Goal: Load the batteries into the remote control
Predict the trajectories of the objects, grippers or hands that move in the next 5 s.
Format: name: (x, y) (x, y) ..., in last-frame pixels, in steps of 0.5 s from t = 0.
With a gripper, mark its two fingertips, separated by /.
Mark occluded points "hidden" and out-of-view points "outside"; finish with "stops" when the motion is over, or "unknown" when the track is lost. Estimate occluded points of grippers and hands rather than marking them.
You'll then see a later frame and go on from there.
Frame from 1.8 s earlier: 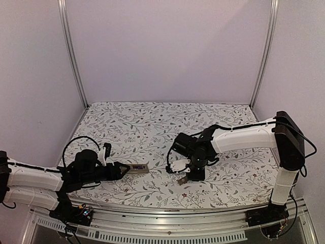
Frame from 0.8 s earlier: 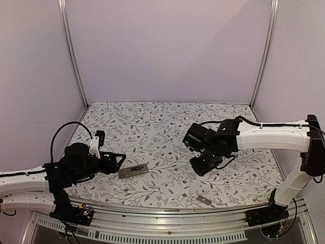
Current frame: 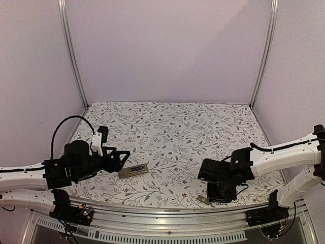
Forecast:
small grey battery cover: (204, 200) (204, 200) (205, 201) (206, 201) (204, 196) (175, 159) (160, 144) (155, 139) (154, 140) (151, 146) (147, 153)
robot's left gripper: (116, 150)/(129, 153) (116, 149)/(129, 153) (114, 150)/(128, 154) (114, 150)/(127, 154) (114, 150)/(127, 154) (125, 143)/(137, 150) (145, 142)/(156, 151) (151, 142)/(156, 145) (151, 140)/(151, 140) (146, 144)/(146, 145) (141, 158)/(141, 158)
robot's right gripper: (210, 201)/(218, 201) (209, 202)/(213, 202) (211, 203)/(213, 203) (212, 201)/(213, 201) (212, 199)/(212, 199) (185, 158)/(185, 158) (165, 137)/(165, 137) (160, 136)/(160, 136) (160, 136)/(160, 136) (152, 143)/(165, 130) (160, 147)/(166, 130)

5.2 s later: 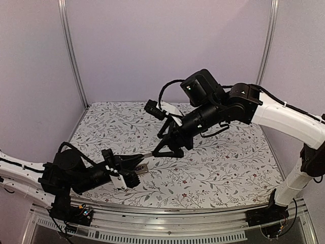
white and grey remote control: (134, 171) (134, 171) (134, 171) (134, 171) (134, 171) (134, 171) (134, 171) (145, 174) (158, 178) (165, 180) (164, 180)
small grey battery cover: (146, 156) (145, 160) (146, 160) (147, 161) (162, 147) (177, 138) (179, 140) (182, 140) (185, 141) (188, 144) (183, 156)
robot's left gripper: (143, 157)/(143, 157) (146, 159)/(146, 159) (147, 161)/(147, 161) (143, 149)/(148, 167) (127, 131)/(139, 148) (126, 159)/(140, 170) (126, 162)/(137, 176) (125, 167)/(130, 178) (142, 175)/(143, 184) (159, 173)/(158, 190) (141, 167)/(146, 183)
robot's right gripper: (154, 154)/(159, 137) (149, 162)/(151, 153) (149, 163)/(149, 159) (149, 163)/(149, 159) (161, 155)/(162, 151) (178, 142)/(180, 139) (180, 143)/(182, 139) (181, 143)/(183, 139) (184, 144)/(186, 140) (190, 146)/(192, 143) (185, 157)/(187, 153)

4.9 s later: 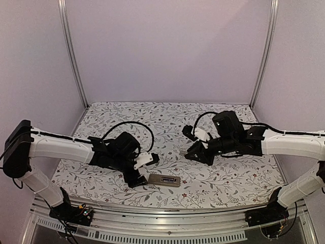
small grey battery cover: (185, 154) (173, 174) (172, 178) stops
robot's left gripper: (141, 167)/(146, 183) (130, 161)/(142, 167) (133, 170)/(144, 172) (138, 170)/(148, 172) (138, 170)/(148, 172) (138, 170)/(149, 172) (139, 170)/(149, 173) (139, 171)/(149, 173) (139, 171)/(149, 173) (138, 171)/(148, 173) (138, 175)/(147, 178)
robot's right gripper: (185, 157)/(187, 153) (173, 176)/(174, 172) (167, 180)/(168, 176) (168, 182)/(169, 177) (168, 182)/(168, 178) (168, 181)/(169, 177) (167, 181)/(168, 176) (167, 182)/(168, 176) (163, 184)/(166, 170) (168, 151)/(175, 144) (177, 171)/(181, 171)

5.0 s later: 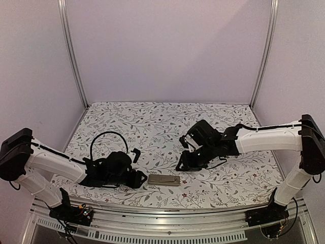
robot's left gripper: (138, 175)/(147, 178) (139, 177)/(148, 180) (139, 177)/(148, 180) (139, 177)/(148, 180) (139, 177)/(148, 180) (136, 176)/(145, 179) (136, 175)/(145, 179) (128, 164)/(138, 166) (124, 166)/(134, 168) (124, 167)/(134, 169) (121, 163)/(132, 164)
robot's right gripper: (177, 170)/(181, 170) (176, 177)/(179, 177) (176, 178)/(177, 178) (176, 180)/(176, 180) (175, 175)/(177, 175) (168, 173)/(168, 173) (168, 182)/(168, 182) (161, 167)/(161, 167) (167, 174)/(167, 174) (169, 179)/(169, 179) (151, 178)/(158, 167)

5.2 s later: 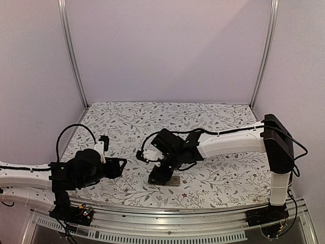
white and grey remote control: (164, 180) (164, 180) (159, 161) (152, 134) (145, 117) (146, 119) (149, 118) (149, 121) (141, 133) (128, 157) (130, 159)
small grey battery cover: (171, 179) (171, 179) (167, 164) (159, 140) (152, 126) (154, 128) (156, 128) (156, 129) hidden hidden hidden
robot's left gripper: (116, 160)/(126, 161) (109, 160)/(120, 160) (108, 160)/(120, 161) (119, 143)/(132, 152) (139, 116)/(147, 139) (153, 114)/(157, 132) (155, 117)/(157, 129) (153, 119)/(157, 128) (135, 139)/(144, 143) (123, 163)/(132, 163) (126, 163)/(135, 162)
robot's right gripper: (151, 182)/(157, 170) (155, 184)/(158, 174) (152, 177)/(156, 169) (138, 124)/(143, 116) (137, 116)/(137, 105) (138, 120)/(138, 107) (140, 119)/(139, 107) (143, 123)/(147, 98) (165, 97)/(180, 84) (167, 106)/(183, 94) (169, 107)/(185, 94)

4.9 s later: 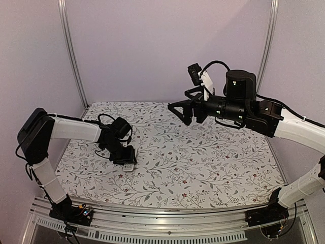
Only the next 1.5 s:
robot's left gripper: (126, 164)/(135, 163) (125, 162)/(140, 159) (95, 131)/(112, 126) (64, 136)/(80, 126)
robot's right gripper: (168, 107)/(185, 94) (169, 107)/(185, 94) (221, 108)/(237, 108) (250, 127)/(264, 133)

